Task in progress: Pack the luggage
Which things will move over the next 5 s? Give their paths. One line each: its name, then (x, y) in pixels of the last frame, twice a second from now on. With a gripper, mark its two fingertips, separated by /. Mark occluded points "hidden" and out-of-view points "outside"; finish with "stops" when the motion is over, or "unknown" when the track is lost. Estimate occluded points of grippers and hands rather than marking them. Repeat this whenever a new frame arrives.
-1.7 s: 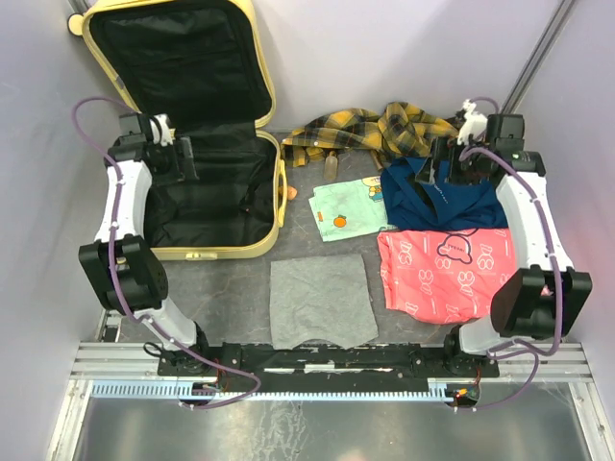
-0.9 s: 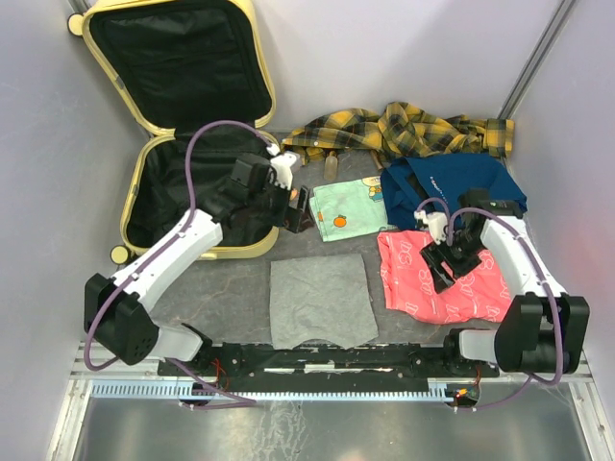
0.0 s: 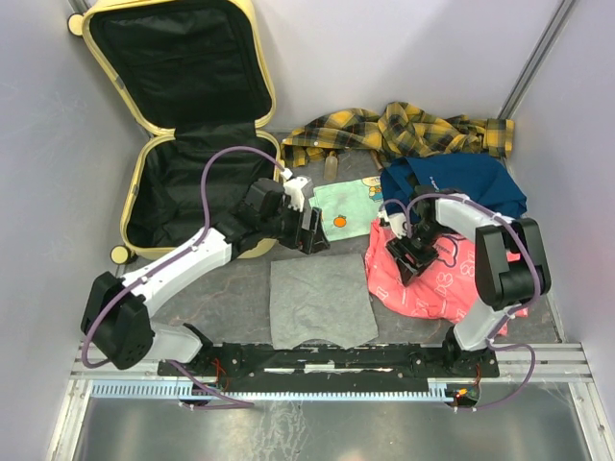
pink bear-print garment: (446, 273) (446, 273) (446, 273) (446, 273) (444, 274) (445, 274) (445, 258) (404, 211) (302, 188) (210, 184) (204, 204)
robot's left gripper: (307, 237)/(329, 246) (355, 251)/(379, 261) (370, 245)/(396, 255) (365, 245)/(391, 254) (371, 247)/(395, 255) (397, 261)/(397, 261) (406, 246)/(406, 246) (350, 188)/(350, 188) (230, 156)/(230, 156) (153, 174)/(153, 174) (159, 204)/(159, 204)
robot's right gripper: (404, 284)/(416, 275) (453, 255)/(483, 248) (500, 276)/(533, 283) (496, 277)/(524, 286) (491, 284)/(518, 290) (497, 277)/(497, 277) (508, 258)/(508, 258) (464, 200)/(464, 200) (345, 160)/(345, 160) (259, 171)/(259, 171) (256, 197)/(256, 197)

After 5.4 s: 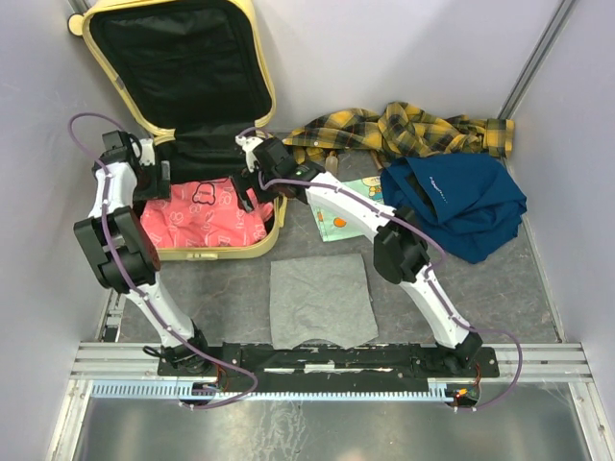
grey cloth: (321, 301) (321, 301) (321, 301) (321, 301) (328, 298) (345, 290) (350, 287) (353, 282) (357, 262) (355, 266) (354, 277)
robot's left gripper: (141, 201)/(169, 199) (157, 171)/(185, 179) (243, 231)/(255, 255) (263, 257)/(268, 276) (271, 255)/(274, 271) (308, 235)/(311, 246) (313, 238)/(317, 250) (314, 245)/(314, 245) (314, 212)/(314, 212) (308, 247)/(308, 247) (308, 280)/(308, 280)
robot's right gripper: (242, 204)/(265, 189) (280, 185)/(298, 164) (359, 258)/(373, 244) (352, 260)/(359, 248) (364, 266)/(364, 266) (384, 255)/(384, 255) (387, 252)/(387, 252) (390, 250)/(390, 250) (394, 221)/(394, 221) (401, 249)/(401, 249) (398, 288)/(398, 288)

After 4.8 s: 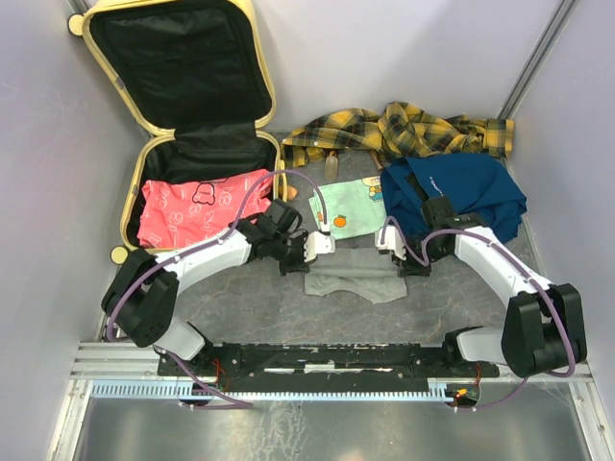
grey cloth: (355, 274) (354, 280) (354, 280) (354, 280) (351, 280) (325, 256) (251, 213) (209, 185) (198, 169) (196, 162) (196, 162)
robot's left gripper: (308, 269)/(308, 269) (301, 278)/(301, 295) (330, 234)/(334, 264) (356, 257)/(359, 280) (354, 271)/(355, 273) (330, 247)/(330, 248) (260, 196)/(260, 197) (202, 169)/(202, 170) (202, 154)/(202, 155) (205, 147)/(206, 174) (230, 123)/(235, 148)
robot's right gripper: (399, 274)/(399, 274) (404, 302)/(402, 288) (400, 264)/(411, 244) (427, 250)/(445, 240) (431, 249)/(449, 241) (429, 246)/(446, 237) (426, 243)/(442, 234) (423, 235)/(440, 226) (429, 217)/(447, 211) (429, 208)/(447, 202) (411, 206)/(426, 199)

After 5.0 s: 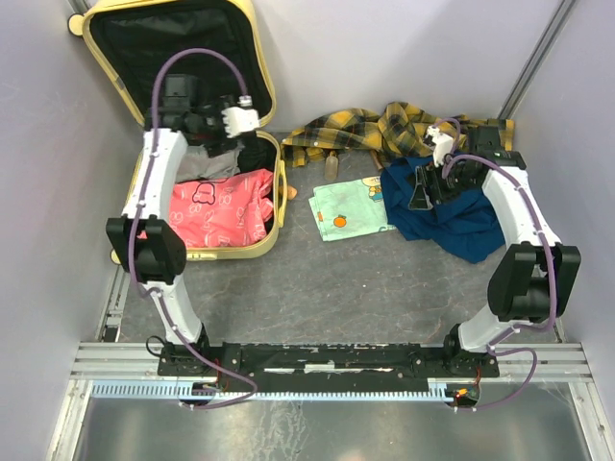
mint green printed cloth: (351, 208) (351, 208) (351, 208) (351, 208) (350, 211) (348, 220) (350, 235) (357, 250) (357, 250) (356, 251) (342, 266)
robot's left gripper: (227, 122)/(233, 148) (322, 184)/(322, 195) (327, 206)/(327, 210) (318, 256)/(318, 258) (330, 193)/(333, 201) (335, 199)/(337, 204) (328, 253)/(329, 258) (320, 263)/(317, 281) (331, 269)/(324, 285) (327, 276)/(327, 276) (321, 275)/(321, 275)
robot's right gripper: (411, 206)/(426, 199) (412, 214)/(425, 209) (418, 217)/(428, 214) (425, 211)/(434, 209) (423, 205)/(432, 203) (424, 205)/(433, 202) (422, 206)/(431, 203) (419, 207)/(427, 204) stops

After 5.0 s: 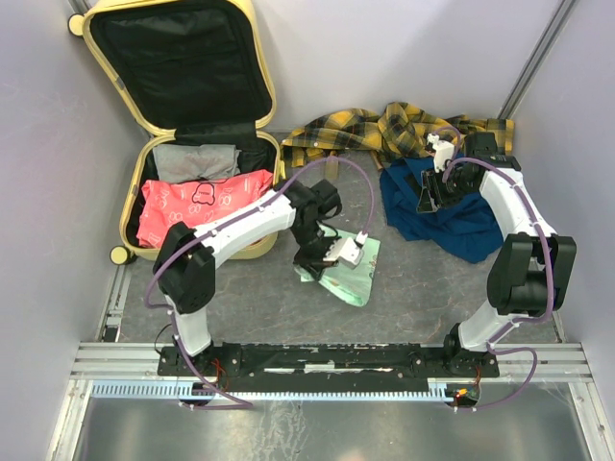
mint green printed cloth: (342, 266) (341, 256) (342, 248) (343, 246) (342, 247) (327, 253) (311, 202) (267, 177) (243, 169) stops
dark blue garment: (454, 204) (454, 204) (454, 204) (454, 204) (454, 204) (454, 204) (454, 204) (454, 204) (454, 204) (450, 206) (443, 211)
robot's left gripper: (319, 278)/(319, 278) (333, 234)/(333, 234) (337, 222)/(337, 236) (342, 205)/(339, 230) (348, 218)/(345, 238) (322, 257)/(322, 257) (319, 207)/(319, 207) (241, 157)/(241, 157) (241, 164)/(241, 164) (244, 140)/(248, 164) (228, 115)/(244, 138)
robot's right gripper: (419, 210)/(428, 206) (419, 212)/(428, 208) (419, 212)/(428, 209) (418, 211)/(428, 208) (418, 213)/(428, 209) (418, 211)/(429, 207) (418, 209)/(429, 206) (418, 208)/(428, 204) (420, 200)/(432, 196) (429, 186)/(450, 177) (417, 212)/(431, 205)

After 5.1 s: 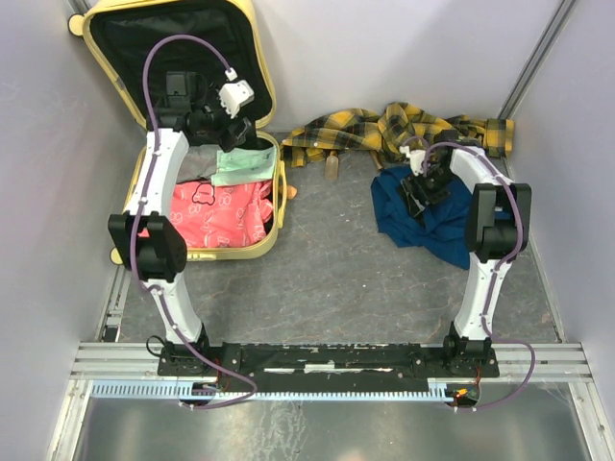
dark blue garment: (442, 212) (416, 222) (404, 227) (404, 227) (403, 229) (402, 232) (379, 223) (315, 195) (251, 167) (208, 174) (204, 190)
robot's left gripper: (228, 116)/(245, 139) (284, 184)/(299, 201) (314, 219)/(338, 219) (325, 228)/(348, 220) (347, 229)/(363, 218) (369, 226)/(369, 226) (363, 213)/(363, 213) (322, 162)/(322, 162) (213, 129)/(213, 129) (169, 157)/(169, 157) (165, 188)/(169, 187)
robot's right gripper: (412, 217)/(425, 210) (376, 223)/(388, 217) (440, 192)/(463, 191) (440, 210)/(462, 213) (436, 221)/(455, 225) (437, 227)/(442, 229) (433, 212)/(433, 212) (406, 173)/(406, 173) (297, 137)/(297, 137) (239, 168)/(239, 168) (234, 190)/(236, 190)

